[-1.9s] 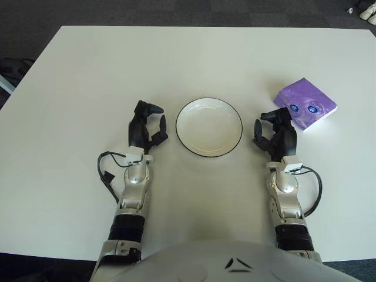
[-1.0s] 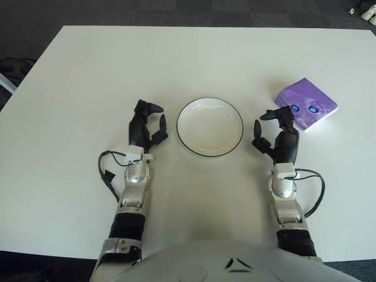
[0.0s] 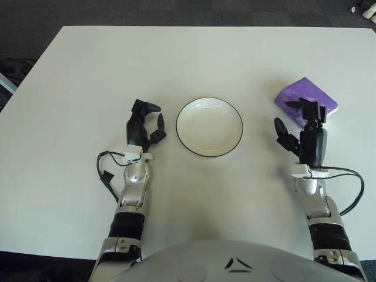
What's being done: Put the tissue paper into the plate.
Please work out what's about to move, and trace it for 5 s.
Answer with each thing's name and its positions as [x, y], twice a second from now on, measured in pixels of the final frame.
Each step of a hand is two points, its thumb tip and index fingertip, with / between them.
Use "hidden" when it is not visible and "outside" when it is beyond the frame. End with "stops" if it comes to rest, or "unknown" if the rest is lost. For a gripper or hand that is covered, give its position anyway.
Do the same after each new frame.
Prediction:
purple tissue pack: [305, 104] [305, 104] [305, 104] [305, 104] [305, 104] [305, 104] [305, 103] [306, 101] [308, 98] stops
right robot hand: [276, 118]/[285, 103] [287, 116]/[323, 77] [285, 112]/[324, 67] [282, 108]/[326, 56] [280, 105]/[317, 51] [277, 104]/[307, 52] [276, 106]/[300, 58] [278, 106]/[298, 63] [281, 101]/[299, 65] [284, 96]/[298, 71] [286, 93]/[300, 76]

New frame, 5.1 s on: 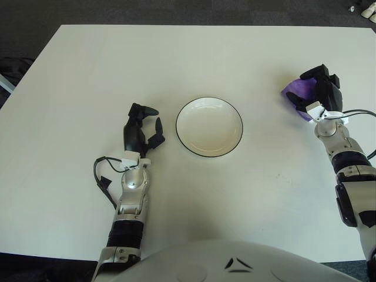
purple tissue pack: [310, 96] [308, 98] [306, 98] [297, 99] [284, 99] [273, 100] stops
right robot hand: [287, 93]/[300, 78] [289, 92]/[299, 83] [294, 90]/[299, 88] [290, 90]/[295, 93] [281, 91]/[287, 97] [272, 91]/[280, 99] [267, 90]/[276, 99] [263, 88]/[274, 97] [264, 86]/[279, 93] [264, 88]/[281, 86] [273, 89]/[278, 76]

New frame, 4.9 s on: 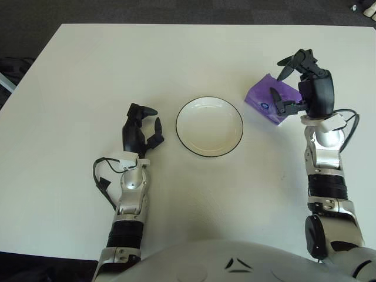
right robot hand: [271, 88]/[277, 80] [281, 96]/[283, 59] [278, 103]/[278, 45] [280, 106]/[278, 41] [280, 113]/[266, 51] [278, 117]/[259, 59] [276, 120]/[252, 67] [276, 122]/[253, 72] [271, 117]/[256, 70] [267, 113]/[258, 69] [263, 110]/[261, 67]

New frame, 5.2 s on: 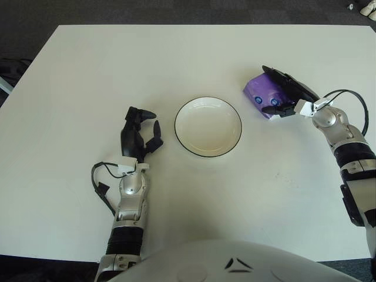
purple tissue pack: [271, 95] [269, 94] [267, 95] [265, 96] [265, 98] [264, 100] stops
right robot hand: [262, 110]/[263, 66] [257, 106]/[260, 75] [259, 104]/[260, 84] [260, 102]/[261, 94] [261, 103]/[261, 100] [262, 105]/[262, 102] [262, 103]/[263, 103] [262, 98]/[265, 102] [263, 93]/[267, 101] [261, 87]/[264, 88] [258, 80]/[258, 68]

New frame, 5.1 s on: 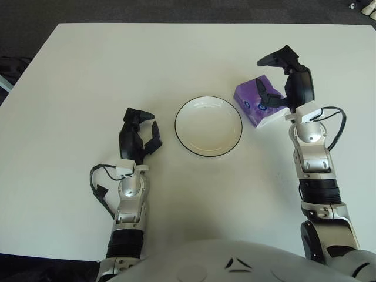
purple tissue pack: [262, 102] [262, 102] [262, 102] [262, 102] [263, 102] [261, 108] [260, 110] [260, 111] [262, 109] [271, 103] [276, 101]
right robot hand: [257, 79]/[257, 63] [248, 74]/[266, 44] [249, 75]/[272, 53] [249, 74]/[273, 55] [244, 89]/[267, 72] [244, 102]/[264, 83] [243, 107]/[265, 85] [244, 111]/[266, 86] [249, 112]/[269, 82] [259, 106]/[271, 69] [263, 103]/[271, 66]

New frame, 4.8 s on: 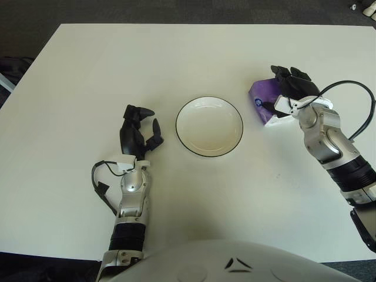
purple tissue pack: [275, 102] [277, 100] [279, 99] [280, 99] [281, 99] stops
right robot hand: [262, 104]/[271, 67] [264, 102]/[270, 65] [265, 99]/[268, 69] [265, 98]/[268, 72] [263, 99]/[269, 70] [259, 102]/[268, 65] [258, 100]/[269, 61] [258, 98]/[269, 56] [256, 105]/[264, 66] [254, 110]/[263, 75] [254, 107]/[264, 72]

